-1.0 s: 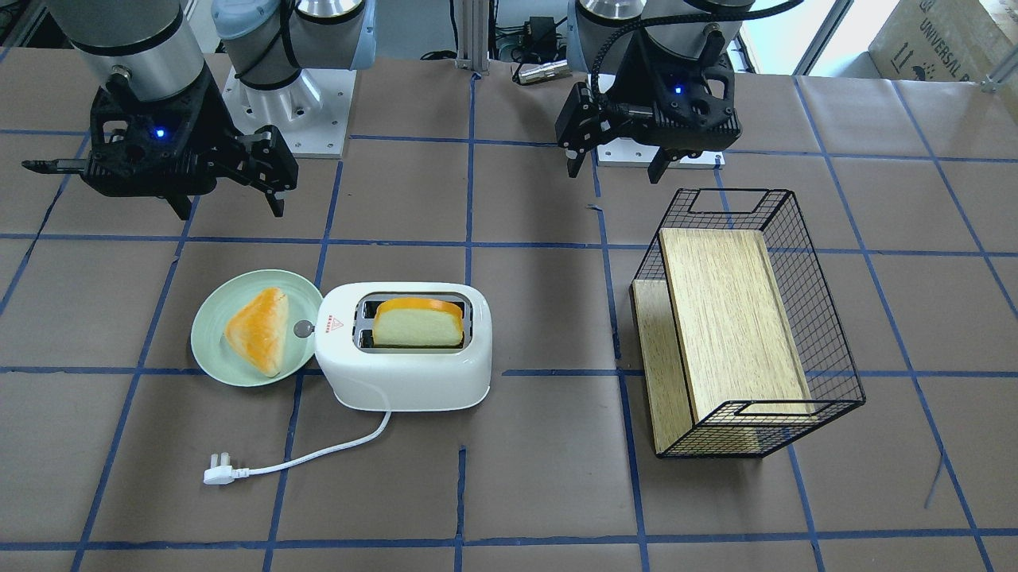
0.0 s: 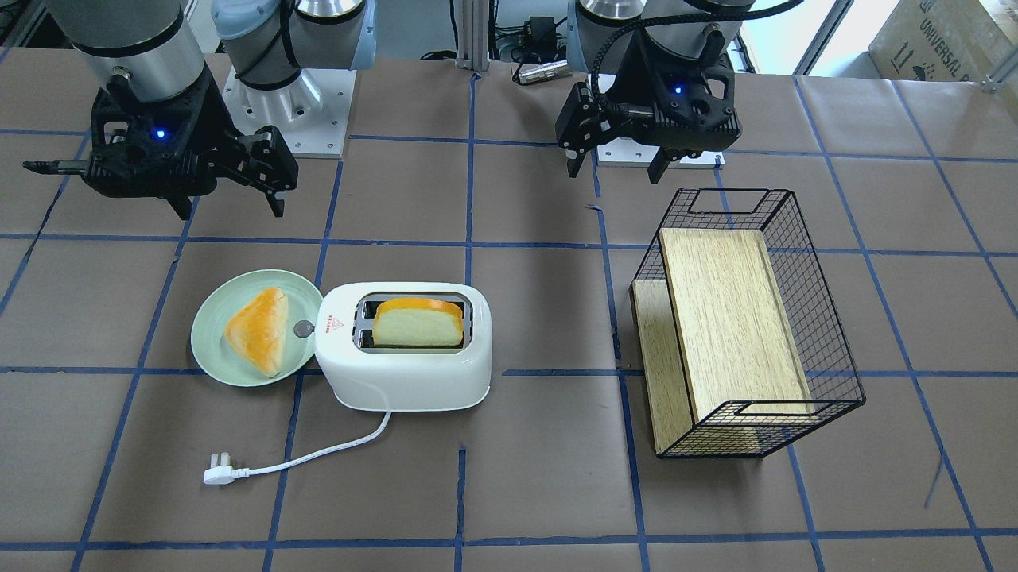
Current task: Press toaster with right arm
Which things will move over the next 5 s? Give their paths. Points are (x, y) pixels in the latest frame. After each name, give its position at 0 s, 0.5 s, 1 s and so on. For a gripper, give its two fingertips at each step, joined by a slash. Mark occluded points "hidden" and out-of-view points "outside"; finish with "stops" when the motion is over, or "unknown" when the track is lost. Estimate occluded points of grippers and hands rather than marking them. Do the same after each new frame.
left gripper: (184, 219)/(278, 216) (183, 224)/(277, 216) (210, 243)/(265, 236) (232, 266)/(262, 260) (245, 291)/(266, 285) (259, 317)/(270, 310) (271, 329)/(277, 323) (280, 330)/(287, 324) (290, 331)/(296, 324) (294, 333)/(300, 327) (298, 336)/(304, 330)

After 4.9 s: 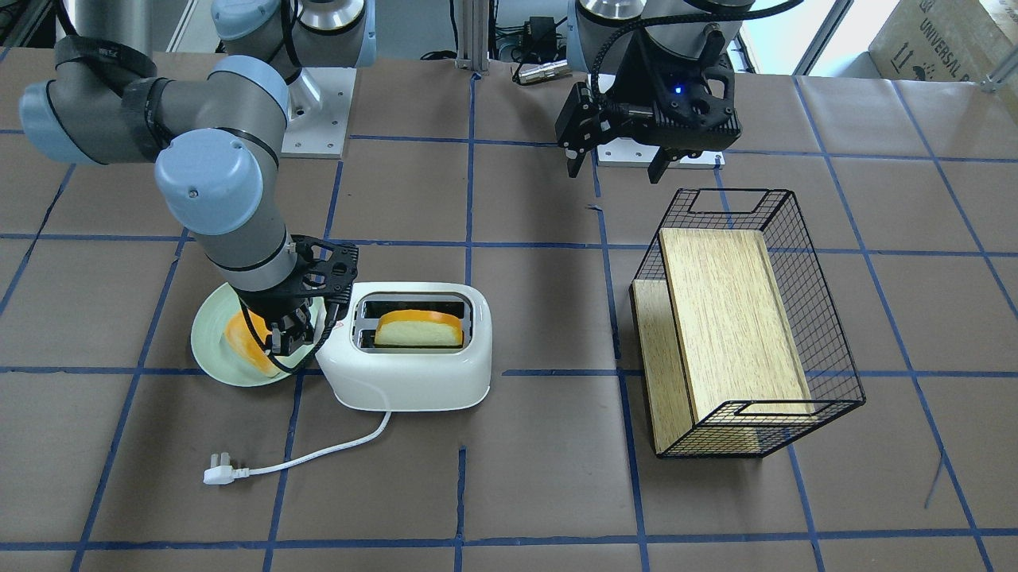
left gripper: (297, 335)/(304, 329) (301, 340)/(306, 333) (304, 344)/(309, 338) (302, 344)/(307, 337) (295, 339)/(301, 332) (287, 324)/(294, 318) (277, 290)/(285, 286) (257, 260)/(276, 256) (227, 241)/(267, 239) (195, 235)/(258, 235) (163, 230)/(248, 231)

